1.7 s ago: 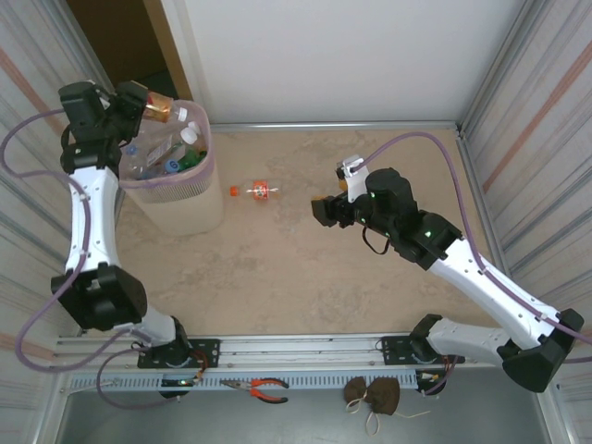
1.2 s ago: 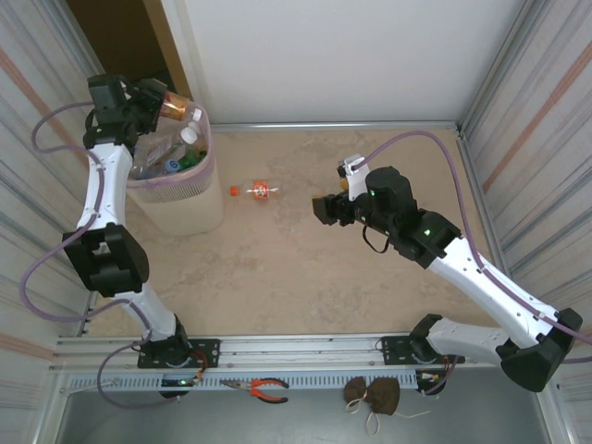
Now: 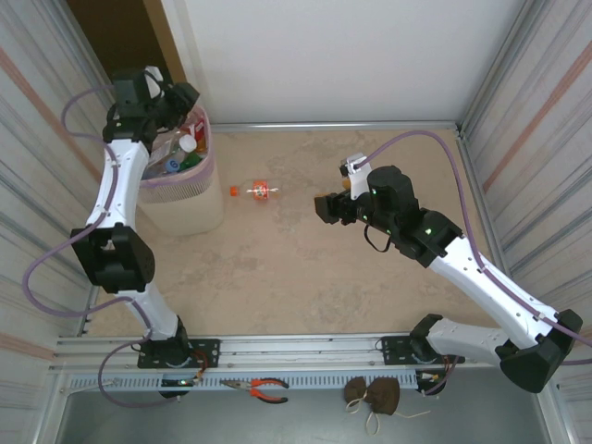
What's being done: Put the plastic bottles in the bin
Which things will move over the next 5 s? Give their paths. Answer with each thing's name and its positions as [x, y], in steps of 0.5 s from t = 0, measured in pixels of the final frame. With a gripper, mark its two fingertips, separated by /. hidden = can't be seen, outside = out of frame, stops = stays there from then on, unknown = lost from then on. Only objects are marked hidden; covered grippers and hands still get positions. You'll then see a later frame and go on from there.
clear bottle with orange cap: [255, 191] [255, 191] [255, 191] [255, 191] [255, 191] [255, 191] [255, 190] [254, 188] [258, 189] [270, 180] [283, 173]
robot's left gripper: [194, 102]/[198, 94] [196, 114]/[201, 106] [132, 97]/[138, 89] [136, 130]/[141, 122] [123, 124]/[130, 116] [138, 142]/[145, 134] [143, 145]/[151, 137] [142, 142]/[150, 133] [160, 145]/[169, 137] [181, 150]/[194, 144] [231, 162]/[243, 155]
robot's right gripper: [318, 196]/[343, 184] [318, 197]/[342, 185] [312, 199]/[336, 188] [308, 199]/[332, 187] [301, 189]/[321, 178] [283, 197]/[292, 177] [272, 198]/[277, 172] [269, 200]/[271, 179] [272, 203]/[274, 187] [283, 193]/[289, 175] [295, 195]/[304, 177]

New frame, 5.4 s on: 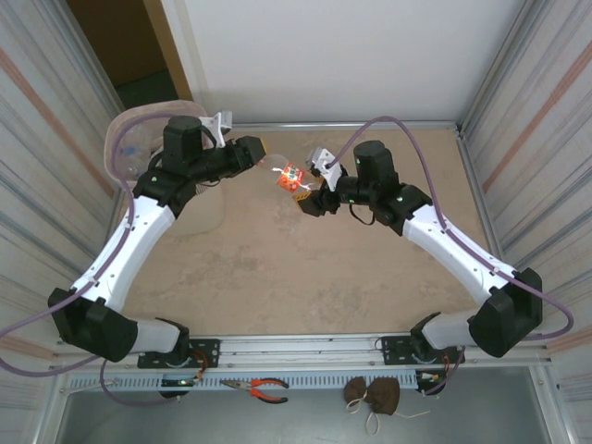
clear bottle with orange cap: [285, 173] [286, 169] [288, 165] [290, 163] [289, 163] [273, 152] [223, 111] hidden hidden hidden [159, 125]
robot's left gripper: [259, 154]/[268, 149] [261, 149]/[268, 145] [261, 144]/[268, 139] [260, 138]/[267, 133] [263, 138]/[267, 134] [251, 126]/[257, 123] [189, 72]/[199, 76] [192, 76]/[201, 83] [183, 87]/[190, 96] [174, 98]/[182, 107] [178, 85]/[197, 105]
robot's right gripper: [295, 196]/[304, 177] [294, 196]/[304, 177] [293, 187]/[306, 170] [293, 186]/[305, 168] [293, 186]/[305, 169] [294, 191]/[312, 167] [306, 194]/[327, 169] stops

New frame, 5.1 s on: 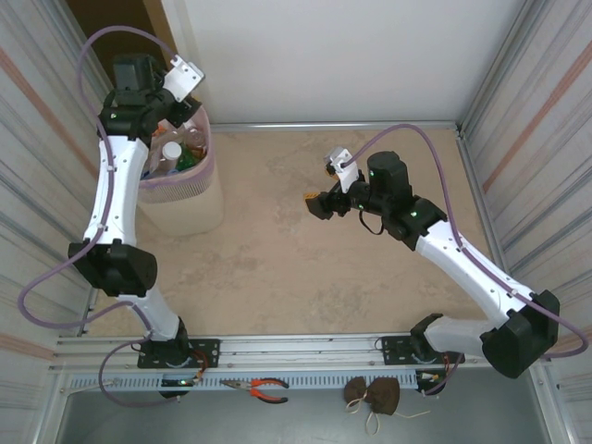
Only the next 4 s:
gold-labelled bottle with white cap: [194, 142] [194, 142] [194, 142] [194, 142] [194, 139] [194, 133] [195, 129] [196, 124] [197, 121]
clear bottle with orange cap: [159, 125] [159, 125] [156, 125] [154, 123] [153, 120] [153, 116] [153, 113] [154, 109] [154, 107]
white bin with pink liner: [168, 169] [168, 169] [168, 169] [168, 168] [169, 165] [169, 160] [170, 156] [172, 151] [173, 149]
robot's left gripper: [178, 84]/[194, 99] [178, 101]/[188, 108] [177, 93]/[190, 100] [175, 145]/[194, 150] [179, 233]/[206, 226] [172, 228]/[201, 222] [181, 211]/[211, 213] [190, 210]/[219, 215] [190, 210]/[219, 215]
robot's right gripper: [306, 194]/[326, 172] [307, 195]/[327, 173] [318, 191]/[341, 170] [365, 186]/[396, 175] [393, 212]/[429, 212] [403, 221]/[436, 226] [397, 213]/[429, 217] [394, 204]/[425, 207] [394, 204]/[424, 206]

